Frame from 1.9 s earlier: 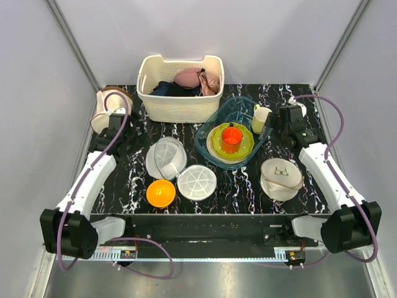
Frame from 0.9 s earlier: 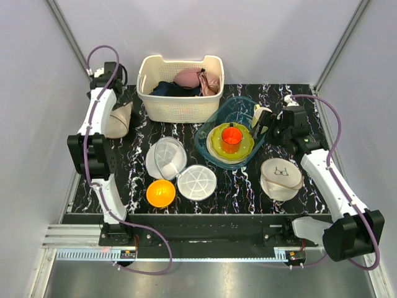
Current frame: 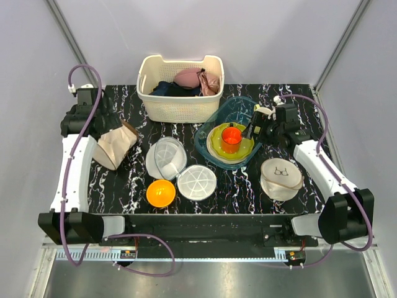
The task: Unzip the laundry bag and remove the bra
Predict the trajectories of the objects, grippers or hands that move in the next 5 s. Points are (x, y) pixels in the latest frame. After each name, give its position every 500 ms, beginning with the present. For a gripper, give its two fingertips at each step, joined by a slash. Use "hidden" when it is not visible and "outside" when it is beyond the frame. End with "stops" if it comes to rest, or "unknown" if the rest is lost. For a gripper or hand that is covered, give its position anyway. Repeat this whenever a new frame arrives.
cream laundry bag with brown strap: (114, 144) (118, 145) (127, 125) (149, 114) (181, 122) (199, 128) (203, 139) (203, 153) (198, 156) (197, 153) (180, 146)
robot's left gripper: (90, 134)/(113, 125) (112, 124)/(132, 115) (123, 122)/(123, 122) (155, 97)/(155, 97) (183, 121)/(183, 121) (185, 126)/(185, 126) (176, 128)/(188, 125) (175, 137)/(187, 139) (189, 142)/(193, 144) (194, 140)/(194, 140) (172, 133)/(172, 133)
robot's right gripper: (242, 135)/(259, 140) (243, 134)/(260, 139) (245, 136)/(262, 141) (236, 124)/(250, 129) (230, 121)/(239, 124) (218, 132)/(219, 133) (222, 143)/(222, 143) (223, 152)/(223, 152) (215, 154)/(215, 154) (213, 151)/(219, 148) (213, 139)/(224, 142)

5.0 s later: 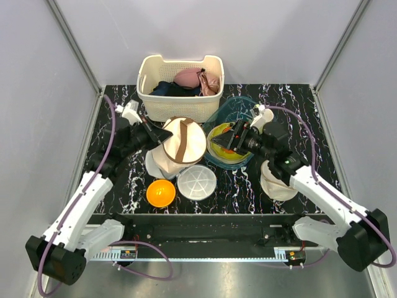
cream laundry bag with brown strap: (179, 145) (176, 145) (179, 155) (183, 166) (183, 168) (177, 160) (172, 153) (176, 149) (197, 139) stops
robot's left gripper: (171, 133)/(171, 133) (166, 134)/(166, 134) (144, 130)/(161, 123) (156, 134)/(172, 137) (175, 152)/(181, 154) (169, 143)/(169, 143) (162, 139)/(162, 139) (161, 137)/(161, 137) (150, 134)/(165, 133) (178, 156)/(187, 163) (186, 155)/(191, 159)
robot's right gripper: (212, 139)/(222, 143) (192, 148)/(197, 151) (195, 138)/(195, 138) (199, 161)/(199, 161) (199, 163)/(199, 163) (200, 137)/(215, 136) (194, 145)/(204, 153) (190, 145)/(190, 145) (215, 127)/(215, 127) (211, 131)/(211, 131) (211, 129)/(211, 129)

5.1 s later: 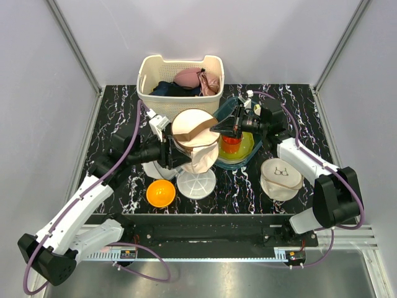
cream laundry bag with brown strap: (195, 140) (196, 141) (196, 143) (197, 146) (198, 144) (199, 144) (199, 143) (204, 148) (204, 146) (200, 139) (200, 137)
robot's left gripper: (186, 155)/(191, 158) (187, 154)/(189, 155) (187, 154)/(187, 154) (184, 154)/(184, 154) (183, 154)/(183, 154) (184, 154)/(184, 154) (180, 156)/(180, 156) (164, 148)/(164, 148) (177, 167)/(186, 174) (182, 160)/(191, 166) (183, 150)/(191, 155)
robot's right gripper: (211, 130)/(211, 130) (211, 131)/(211, 131) (210, 132)/(210, 132) (211, 135)/(211, 136) (219, 134)/(228, 144) (197, 150)/(207, 161) (205, 151)/(205, 151) (215, 164)/(215, 164) (211, 151)/(211, 151) (206, 141)/(206, 141) (206, 140)/(206, 140)

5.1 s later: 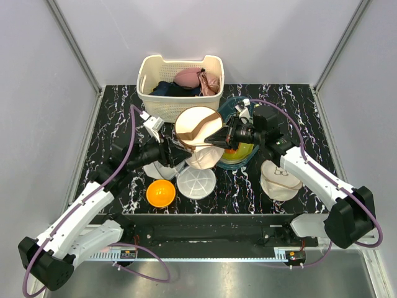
cream laundry bag with brown strap: (200, 137) (200, 137) (201, 138) (201, 139) (201, 147) (191, 165) (170, 165) (169, 165) (172, 159) (191, 135) (181, 158)
robot's left gripper: (185, 149)/(191, 153) (189, 150)/(189, 150) (189, 149)/(191, 150) (190, 149)/(190, 149) (173, 143)/(173, 143) (165, 138)/(165, 138) (161, 142)/(161, 142) (140, 138)/(140, 138) (130, 140)/(130, 140) (143, 144)/(156, 138) (155, 149)/(165, 145)
robot's right gripper: (206, 140)/(206, 140) (206, 140)/(206, 140) (207, 141)/(207, 141) (206, 141)/(206, 141) (210, 151)/(210, 151) (210, 151)/(220, 155) (206, 163)/(220, 165) (163, 180)/(183, 173) (165, 170)/(165, 170) (203, 134)/(203, 134) (193, 154)/(193, 154)

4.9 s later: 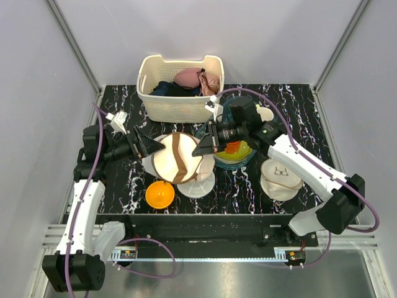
cream laundry bag with brown strap: (182, 158) (179, 156) (173, 155) (167, 152) (168, 148) (173, 143) (177, 138) (178, 136) (178, 134) (177, 133) (177, 138)
robot's left gripper: (154, 149)/(164, 145) (165, 146)/(165, 146) (152, 143)/(152, 143) (150, 144)/(150, 144) (150, 145)/(150, 145) (140, 145)/(153, 142) (162, 158)/(171, 159) (163, 149)/(170, 149) (165, 143)/(170, 143) (167, 140)/(170, 140) (167, 139)/(167, 139)
robot's right gripper: (193, 153)/(193, 153) (191, 151)/(195, 151) (208, 144)/(220, 152) (181, 149)/(192, 160) (179, 151)/(179, 151) (185, 141)/(185, 141) (187, 131)/(187, 131) (186, 130)/(187, 130) (186, 129)/(186, 129) stops

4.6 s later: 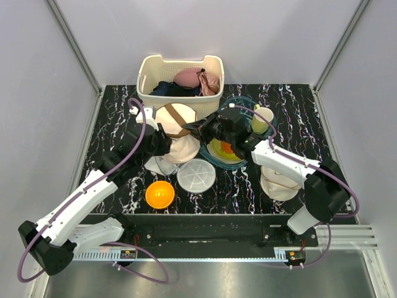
cream laundry bag with brown strap: (177, 133) (177, 140) (182, 154) (193, 148) (194, 147) (195, 146) (196, 145) (202, 146) (206, 151) (206, 161) (201, 167)
robot's left gripper: (167, 140)/(170, 140) (164, 140)/(164, 140) (161, 142)/(161, 142) (171, 147)/(171, 147) (177, 151)/(177, 151) (183, 155)/(183, 155) (194, 162)/(194, 162) (176, 150)/(176, 150) (175, 150)/(175, 150) (185, 156)/(185, 156) (180, 156)/(180, 156)
robot's right gripper: (184, 127)/(184, 128) (184, 130)/(184, 130) (195, 150)/(195, 150) (203, 146)/(206, 148) (217, 145)/(228, 155) (201, 144)/(211, 157) (203, 146)/(203, 146) (214, 146)/(214, 146) (213, 145)/(226, 149) (219, 155)/(230, 168) (209, 159)/(210, 159)

